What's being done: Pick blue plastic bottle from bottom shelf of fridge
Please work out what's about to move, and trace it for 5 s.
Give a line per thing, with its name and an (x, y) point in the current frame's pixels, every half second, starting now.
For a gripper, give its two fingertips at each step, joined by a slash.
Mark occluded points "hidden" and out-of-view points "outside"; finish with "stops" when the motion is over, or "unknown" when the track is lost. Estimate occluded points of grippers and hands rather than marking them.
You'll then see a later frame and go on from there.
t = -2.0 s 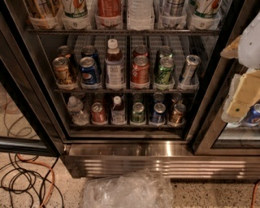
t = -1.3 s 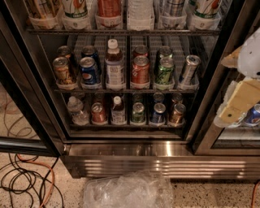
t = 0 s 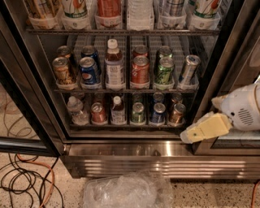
robot gripper: (182, 139)/(212, 101) (171, 141)/(202, 110) (168, 143)/(200, 113) (160, 143)/(195, 115) (152, 144)/(190, 116) (147, 144)/(188, 117) (145, 146)/(188, 121) (142, 144)/(185, 119) (137, 139)/(179, 116) (133, 138)/(172, 116) (129, 139)/(167, 118)

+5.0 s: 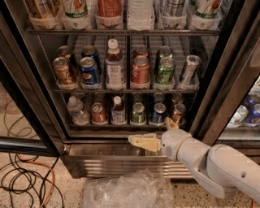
robot gripper: (129, 139)/(167, 118) (123, 139)/(159, 117) (118, 140)/(154, 117) (113, 140)/(149, 116) (108, 140)/(144, 116) (106, 140)/(140, 116) (106, 138)/(137, 116) (105, 138)/(135, 116) (104, 140)/(136, 114) (103, 136)/(135, 113) (101, 134)/(134, 111)

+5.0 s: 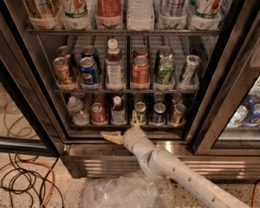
robot gripper: (101, 134)/(134, 111) (98, 129)/(131, 109) (96, 129)/(131, 109) (97, 127)/(130, 109) (97, 123)/(127, 108) (96, 120)/(126, 107) (97, 117)/(126, 106) (103, 114)/(124, 106) (107, 112)/(124, 106) stops

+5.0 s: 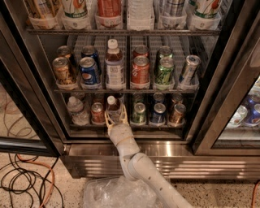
plastic bottle with pale blue label: (115, 110) (115, 109) (119, 109) (122, 112) (124, 110) (124, 110) (125, 108) (129, 110) (131, 108) (132, 106) (133, 105)
robot gripper: (106, 112)/(123, 105) (106, 111)/(124, 104) (110, 111)/(128, 104) (114, 116)/(130, 106) (117, 116)/(134, 106) (117, 115)/(134, 106) (117, 113)/(135, 104) (121, 115)/(140, 105) (122, 112)/(141, 102) (123, 109)/(142, 99) (123, 108)/(142, 98)

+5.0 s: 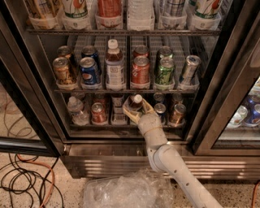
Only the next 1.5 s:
plastic bottle with pale blue label: (133, 105) (129, 111) (126, 116) (137, 108)
robot gripper: (123, 108)/(142, 98) (120, 113)/(137, 102) (115, 119)/(133, 106) (128, 109)/(145, 100)

